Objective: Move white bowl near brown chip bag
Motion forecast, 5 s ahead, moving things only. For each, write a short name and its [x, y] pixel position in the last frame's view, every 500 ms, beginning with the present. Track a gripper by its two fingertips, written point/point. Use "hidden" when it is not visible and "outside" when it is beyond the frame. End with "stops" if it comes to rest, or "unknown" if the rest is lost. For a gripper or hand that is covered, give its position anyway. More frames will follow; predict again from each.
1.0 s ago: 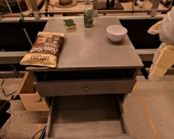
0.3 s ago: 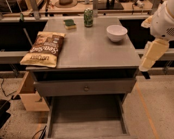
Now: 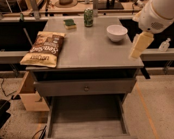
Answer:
white bowl: [117, 33] [117, 33] [117, 33] [117, 33] [117, 33] [116, 33] [116, 34] [115, 34] [115, 34] [114, 32] [113, 28]
robot gripper with yellow fingers: [132, 59]/[133, 19] [119, 50]/[122, 17] [113, 48]/[116, 18] [110, 50]/[113, 22] [112, 53]/[114, 27] [112, 53]/[114, 28] [112, 51]/[114, 29] [112, 45]/[114, 35] [113, 43]/[114, 37] [112, 40]/[113, 35] [112, 36]/[113, 30]

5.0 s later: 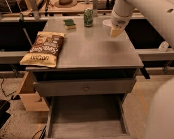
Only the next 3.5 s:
white bowl: [113, 28] [103, 28] [91, 31] [78, 37] [72, 41] [68, 45] [67, 46] [67, 47]
robot gripper with yellow fingers: [112, 36]/[113, 30] [104, 39]/[105, 30] [94, 44]/[94, 33] [83, 49]/[82, 39] [77, 53]/[75, 43] [73, 56]/[71, 47] [72, 57]/[70, 48] [72, 58]/[70, 49]

